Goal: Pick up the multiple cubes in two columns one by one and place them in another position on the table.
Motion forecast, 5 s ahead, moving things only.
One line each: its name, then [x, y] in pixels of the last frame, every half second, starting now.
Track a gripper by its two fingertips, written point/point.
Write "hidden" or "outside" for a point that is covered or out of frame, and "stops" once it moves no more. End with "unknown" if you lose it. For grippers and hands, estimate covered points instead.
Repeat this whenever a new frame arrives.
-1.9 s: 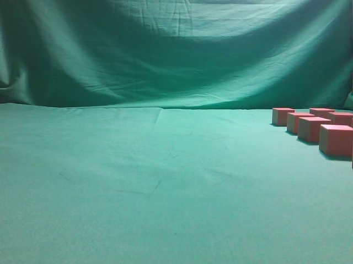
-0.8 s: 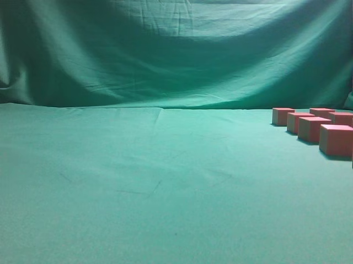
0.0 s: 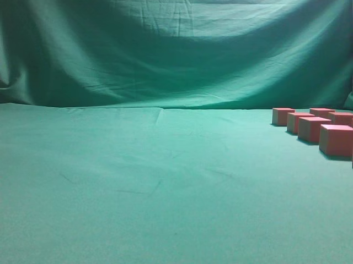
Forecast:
pink cube: [352, 153] [352, 153] [352, 153] [352, 153] [352, 153] [352, 153] [352, 153] [312, 124] [253, 83] [220, 90] [219, 113]
black gripper: outside outside outside outside [350, 114]/[352, 114] [344, 130]/[352, 130] [347, 153]/[352, 151] [306, 131]/[316, 128] [242, 88]/[262, 84] [208, 95]/[229, 92] [208, 118]/[226, 115]

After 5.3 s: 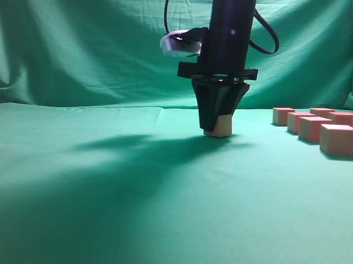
pink cube: hidden hidden hidden hidden hidden hidden hidden hidden [276, 15] [196, 64] [183, 105]
black gripper: [207, 130]/[225, 128] [191, 95]/[223, 94] [179, 68]/[222, 69] outside outside outside outside outside [264, 15]/[287, 15] [188, 68]/[203, 65] [177, 110]/[187, 107]

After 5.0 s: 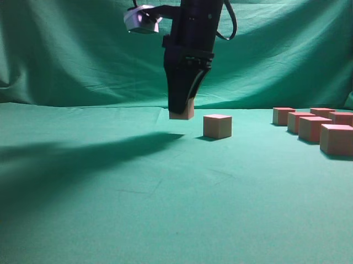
pink cube: [181, 108] [180, 124] stops
pink cube: [337, 140] [337, 140] [337, 140] [337, 140] [337, 140] [337, 140] [337, 140] [337, 140] [338, 140] [318, 112] [240, 57]
black gripper: [176, 113]/[186, 110] [175, 129]/[186, 125] [174, 110]/[191, 105] [172, 92]/[197, 84] outside outside [319, 52]/[352, 52] [311, 102]/[352, 102] [314, 134]/[352, 132] [298, 121]/[329, 117] [221, 67]/[249, 62]

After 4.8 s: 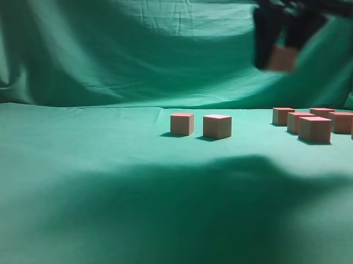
pink cube: [280, 58] [158, 55] [155, 89] [152, 121] [150, 125] stops
black gripper: [261, 68]/[289, 63] [141, 65]/[168, 62] [139, 98]/[165, 95] [138, 130]/[162, 128] [136, 133]/[160, 131] [133, 131]/[159, 130] [132, 91]/[162, 90] [131, 44]/[166, 41] outside outside outside

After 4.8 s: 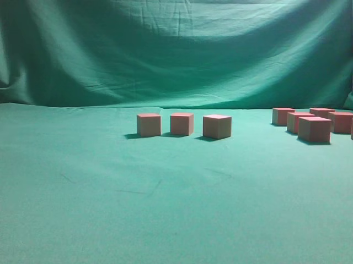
pink cube: hidden hidden hidden hidden [258, 16] [190, 66] [131, 115] [130, 126] [125, 131] stops
black gripper: outside outside outside outside [239, 24]/[270, 28] [173, 74]/[203, 78] [114, 125]/[144, 128] [114, 135]/[143, 138] [92, 135]/[149, 143] [82, 69]/[151, 82] outside

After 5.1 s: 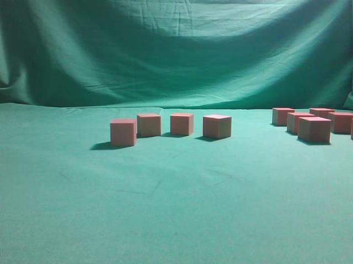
pink cube: [314, 130] [314, 130] [314, 130] [314, 129] [313, 120] [283, 70] [209, 61] [155, 100] [135, 128] [139, 137] [141, 137]
black gripper: outside [337, 53]/[352, 53] [329, 73]/[347, 72] [314, 108]/[337, 105] [301, 128]/[328, 124] [270, 77]/[298, 75] [194, 68]/[225, 66] [139, 108]/[168, 105] [120, 138]/[148, 133] [125, 151]/[156, 143] [108, 134]/[165, 124]

